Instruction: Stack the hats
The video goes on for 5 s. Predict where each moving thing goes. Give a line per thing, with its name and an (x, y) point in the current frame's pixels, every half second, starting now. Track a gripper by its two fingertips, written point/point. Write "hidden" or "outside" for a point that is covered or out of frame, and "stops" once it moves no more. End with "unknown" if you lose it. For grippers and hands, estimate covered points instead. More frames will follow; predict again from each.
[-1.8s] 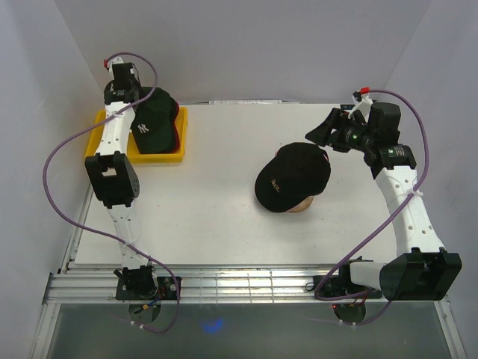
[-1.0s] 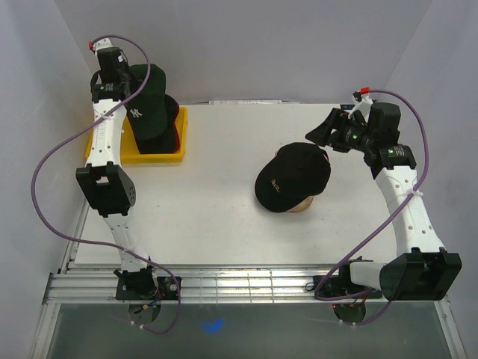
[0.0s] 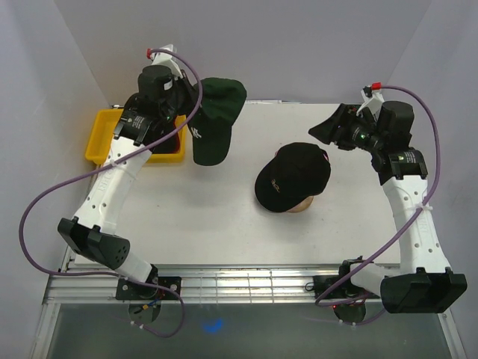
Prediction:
dark green NY cap: (217, 117) (261, 145) (281, 164) (288, 171) (291, 174) (294, 178) (294, 179) (294, 179) (294, 179) (294, 177) (294, 171)
robot's left gripper: (200, 95)/(200, 95) (245, 120)/(245, 120) (274, 137)/(274, 137) (287, 149)/(287, 149) (292, 160)/(292, 160) (295, 171)/(295, 171) (296, 174)/(296, 174) (296, 174)/(296, 174) (295, 175)/(295, 175) (292, 173)/(293, 173) (282, 167)/(288, 170)
robot's right gripper: (310, 130)/(324, 133) (311, 134)/(326, 137) (312, 136)/(326, 140) (323, 124)/(341, 128) (323, 127)/(342, 132) (320, 137)/(338, 142) (320, 147)/(336, 151) (321, 150)/(334, 154) (323, 149)/(333, 153) (325, 157)/(330, 158) (328, 164)/(333, 165)

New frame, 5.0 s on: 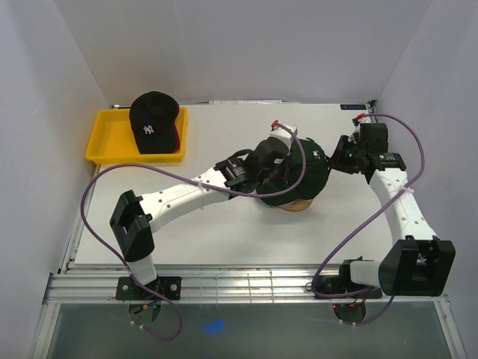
robot's left gripper: (281, 167)/(288, 170) (279, 167)/(286, 169) (278, 168)/(285, 170) (278, 168)/(285, 170) (277, 168)/(285, 170) (275, 167)/(283, 169) (276, 166)/(283, 169) (276, 166)/(284, 169) (275, 166)/(285, 169) (271, 156)/(287, 160) (250, 151)/(262, 150)
robot's right gripper: (328, 164)/(333, 165) (331, 164)/(337, 166) (333, 163)/(340, 165) (336, 162)/(343, 164) (340, 162)/(346, 164) (338, 161)/(345, 163) (332, 155)/(337, 158) (328, 156)/(333, 158) (329, 158)/(330, 159) (332, 159)/(332, 159) (332, 166)/(332, 166)

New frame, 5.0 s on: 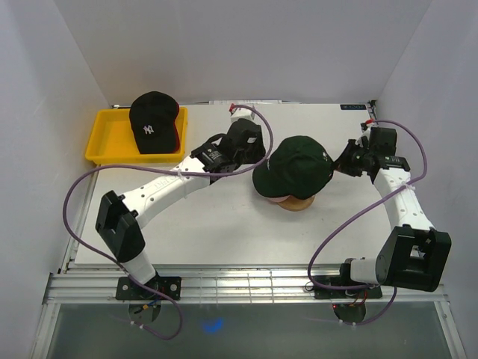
robot's left gripper: (252, 151)/(264, 150) (250, 178)/(258, 177) (257, 188)/(264, 187) (255, 188)/(262, 187) (245, 174)/(254, 174) (247, 151)/(260, 150) (267, 151)/(279, 151) (267, 151)/(279, 151) (242, 127)/(258, 126) (133, 110)/(148, 100) (141, 112)/(151, 106)
robot's right gripper: (332, 167)/(332, 167) (332, 168)/(332, 168) (331, 169)/(331, 169) (331, 167)/(335, 169) (334, 144)/(349, 152) (332, 139)/(349, 147) (309, 148)/(327, 153) (310, 147)/(328, 152) (313, 135)/(333, 141) (313, 127)/(333, 131) (310, 129)/(328, 133)

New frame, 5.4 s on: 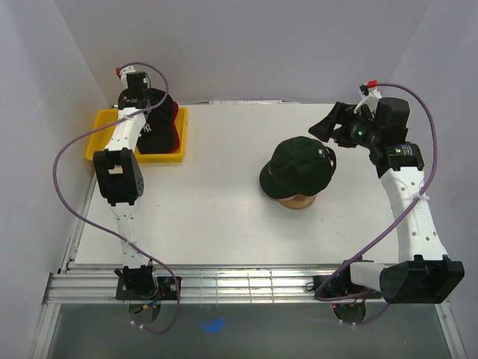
black NY cap: (154, 121) (152, 95) (197, 84) (255, 124) (278, 147) (288, 159) (289, 157) (293, 152) (291, 163) stops
robot's left gripper: (145, 105)/(145, 105) (139, 80)/(139, 80) (173, 57)/(173, 57) (248, 106)/(248, 106) (280, 132)/(280, 132) (287, 143)/(287, 143) (288, 140)/(288, 140) (290, 142)/(290, 142) (285, 154)/(285, 154) stops
robot's right gripper: (310, 129)/(328, 133) (310, 129)/(328, 133) (314, 120)/(333, 125) (333, 105)/(353, 112) (332, 110)/(351, 118) (331, 115)/(350, 123) (331, 118)/(349, 126) (331, 118)/(349, 126) (330, 125)/(347, 133) (330, 146)/(340, 151) (329, 149)/(339, 154)

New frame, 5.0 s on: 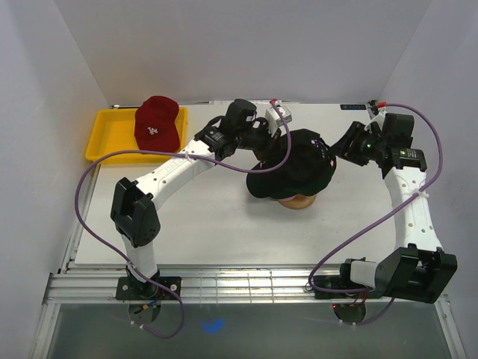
robot's left gripper: (284, 156)/(284, 156) (284, 156)/(284, 156) (284, 157)/(284, 157) (284, 157)/(284, 157) (283, 157)/(283, 157) (283, 157)/(283, 157) (277, 159)/(280, 162) (252, 147)/(264, 151) (233, 185)/(243, 180) (242, 193)/(253, 183) (254, 191)/(260, 181)

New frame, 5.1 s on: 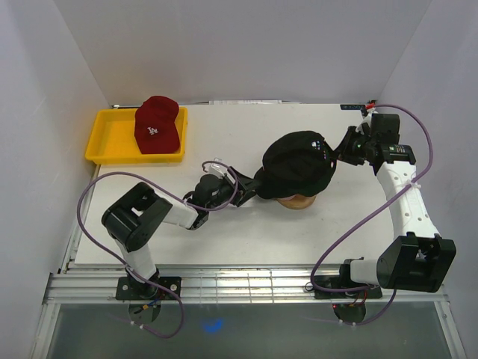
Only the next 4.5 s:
robot's left gripper: (256, 192)/(262, 183) (261, 190)/(263, 187) (262, 191)/(264, 189) (258, 203)/(260, 202) (250, 204)/(255, 198) (256, 193)/(262, 185) (261, 187)/(263, 182) (260, 185)/(261, 182) (260, 186)/(261, 184) (261, 191)/(262, 189)

